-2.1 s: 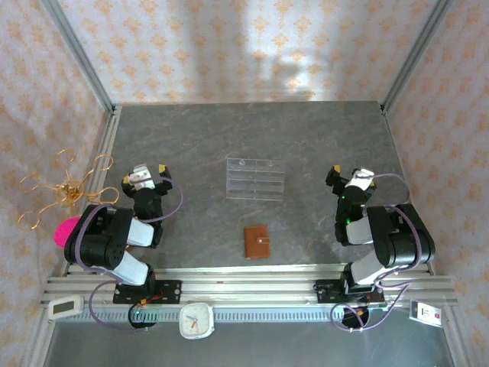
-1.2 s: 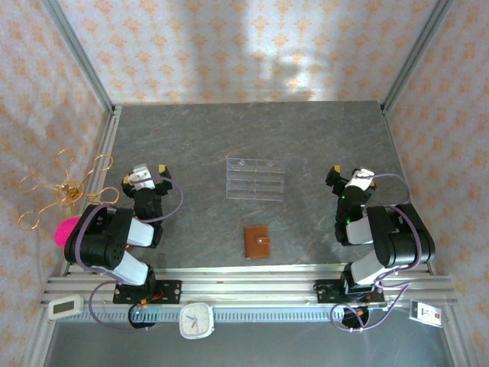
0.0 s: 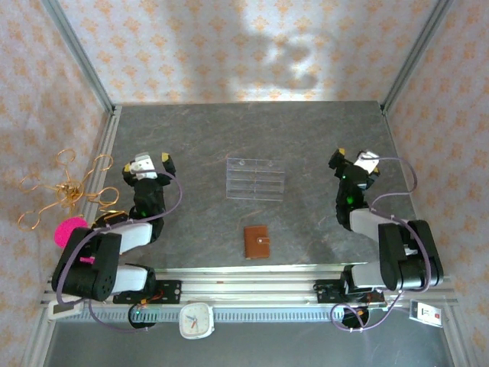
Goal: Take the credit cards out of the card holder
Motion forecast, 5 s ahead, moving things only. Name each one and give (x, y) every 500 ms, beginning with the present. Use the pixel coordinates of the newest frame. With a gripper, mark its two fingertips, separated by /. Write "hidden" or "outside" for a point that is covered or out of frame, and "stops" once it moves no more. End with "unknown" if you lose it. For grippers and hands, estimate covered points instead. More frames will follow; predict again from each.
brown leather card holder: (257, 242) (257, 242) (257, 242) (257, 242) (257, 242) (257, 242) (257, 240) (257, 237) (256, 228) (253, 216) (251, 208)
pink wine glass: (85, 242) (85, 242) (85, 242) (99, 239) stops
robot's left gripper: (133, 162)/(161, 155) (144, 149)/(173, 143) (143, 161)/(162, 152) (160, 162)/(175, 155) (164, 159)/(180, 154) (194, 171)/(213, 172) (222, 203)/(239, 207) (233, 215)/(248, 220) (240, 216)/(253, 224) (245, 214)/(253, 223) (239, 209)/(248, 220)
robot's right gripper: (344, 151)/(368, 164) (325, 151)/(342, 164) (273, 194)/(288, 197) (260, 224)/(270, 225) (258, 228)/(269, 229) (257, 228)/(269, 229) (258, 228)/(269, 229) (261, 225)/(261, 225) (269, 202)/(269, 202) (260, 197)/(260, 197) (259, 187)/(259, 187)

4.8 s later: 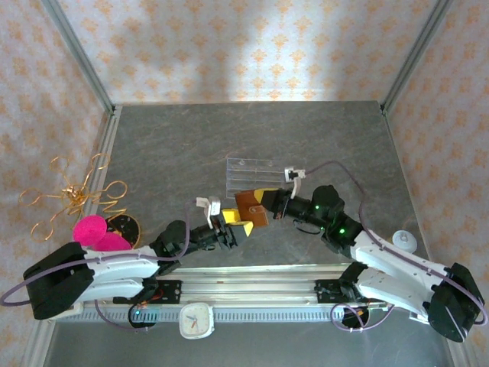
brown leather card holder: (251, 209) (249, 207) (247, 205) (245, 203) (244, 202) (244, 203) (245, 204) (245, 205) (248, 212) (251, 220) (247, 224)
robot's left gripper: (244, 213)/(252, 223) (240, 211)/(247, 221) (245, 216)/(245, 216) (242, 210)/(243, 210) (242, 209)/(243, 210) (240, 211)/(241, 211) (242, 210)/(242, 211) (242, 212)/(243, 212) (242, 213)/(243, 213) (243, 223)/(250, 223) (233, 216)/(247, 217)
robot's right gripper: (256, 192)/(256, 192) (254, 189)/(254, 189) (253, 190)/(257, 189) (258, 199)/(269, 199) (243, 199)/(258, 198) (250, 198)/(250, 198) (268, 194)/(281, 194) (258, 201)/(268, 200) (264, 201)/(264, 201) (269, 216)/(269, 216) (261, 220)/(261, 220)

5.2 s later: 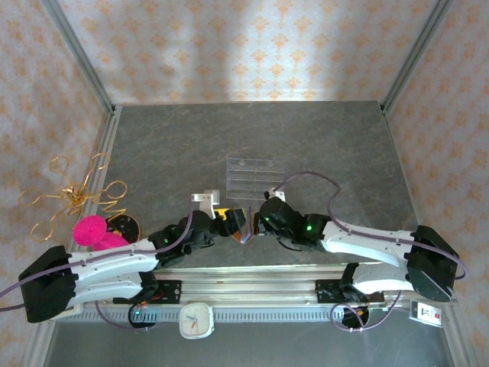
robot's left gripper: (229, 210)/(244, 210) (228, 210)/(240, 210) (229, 213)/(238, 212) (237, 222)/(241, 222) (243, 221)/(246, 221) (236, 216)/(242, 216) (221, 215)/(229, 213) (222, 218)/(229, 217) (211, 211)/(223, 208) (207, 212)/(221, 208) (207, 214)/(222, 210)
robot's right gripper: (256, 218)/(256, 218) (254, 218)/(254, 218) (270, 220)/(270, 220) (281, 229)/(285, 230) (277, 217)/(287, 218) (258, 214)/(259, 214) (267, 222)/(267, 222) (263, 219)/(269, 218) (237, 208)/(254, 206) (237, 218)/(257, 216) (240, 222)/(254, 220)

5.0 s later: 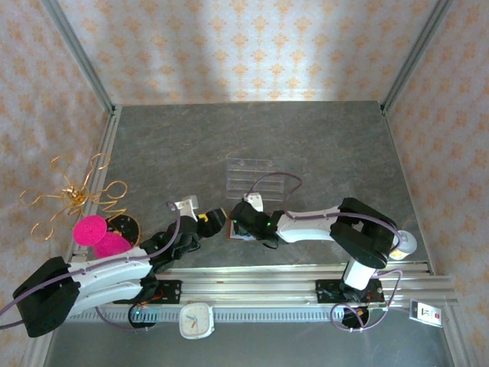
brown leather card holder: (251, 226) (249, 229) (249, 233) (250, 234) (251, 234) (251, 234) (251, 234) (248, 234) (251, 236) stops
black VIP credit card: hidden hidden (240, 233) (241, 233) (242, 233) (242, 233) (242, 234) hidden (241, 236) (249, 234) (260, 233)
robot's left gripper: (207, 214)/(222, 210) (226, 223)/(229, 223) (239, 221)/(239, 221) (239, 224)/(239, 224) (240, 224)/(240, 224) (238, 224)/(239, 224) (219, 216)/(226, 216) (219, 221)/(225, 221) (229, 229)/(230, 229) (242, 228)/(243, 228) (263, 227)/(265, 227)
robot's right gripper: (240, 222)/(254, 220) (248, 224)/(250, 224) (248, 227)/(250, 226) (254, 229)/(262, 228) (272, 225)/(280, 225) (246, 229)/(252, 229) (237, 229)/(247, 226) (240, 227)/(240, 227) (242, 229)/(242, 229) (247, 224)/(253, 224) (275, 222)/(282, 223)

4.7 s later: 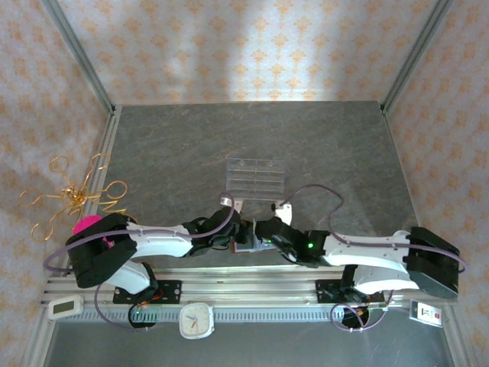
brown leather card holder: (254, 236) (255, 236) (252, 237) (250, 237) (247, 236) (247, 236) (246, 238) stops
black VIP credit card: (255, 232) (263, 235) (261, 235) (258, 235) (255, 235) (254, 236) (253, 236) (253, 236) (252, 236) (250, 236) (246, 237)
robot's left gripper: (251, 226)/(253, 226) (256, 225)/(259, 226) (250, 228)/(257, 229) (246, 226)/(253, 227) (245, 225)/(252, 225) (242, 227)/(248, 227) (240, 232)/(244, 232) (241, 237)/(246, 236) (244, 237)/(246, 236) (244, 236)/(244, 236) (238, 238)/(238, 238)
robot's right gripper: (259, 224)/(266, 224) (273, 224)/(280, 225) (269, 232)/(271, 232) (268, 232)/(269, 232) (266, 234)/(266, 234) (264, 235)/(264, 235) stops

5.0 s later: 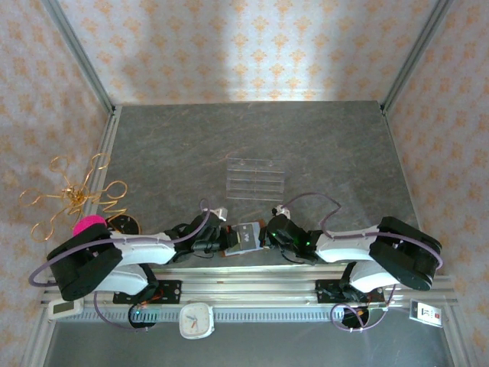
black VIP credit card: (246, 237) (241, 238) (240, 238) (239, 238) (238, 238) (237, 235) (233, 221) (238, 215) (240, 214) (244, 178) (248, 151)
robot's left gripper: (239, 238)/(239, 238) (234, 239)/(234, 239) (233, 239)/(233, 239) (228, 239)/(238, 237) (230, 236)/(237, 235) (237, 233)/(237, 233) (231, 220)/(231, 220) (234, 213)/(234, 213) (236, 215)/(236, 215) (232, 211)/(237, 215) (226, 209)/(236, 212)
robot's right gripper: (262, 233)/(262, 233) (266, 234)/(267, 234) (257, 232)/(262, 232) (248, 238)/(249, 238) (248, 238)/(248, 238) (247, 238)/(248, 238) (244, 233)/(252, 231) (249, 212)/(256, 209) (243, 215)/(247, 213) (245, 182)/(245, 182) (248, 148)/(248, 148)

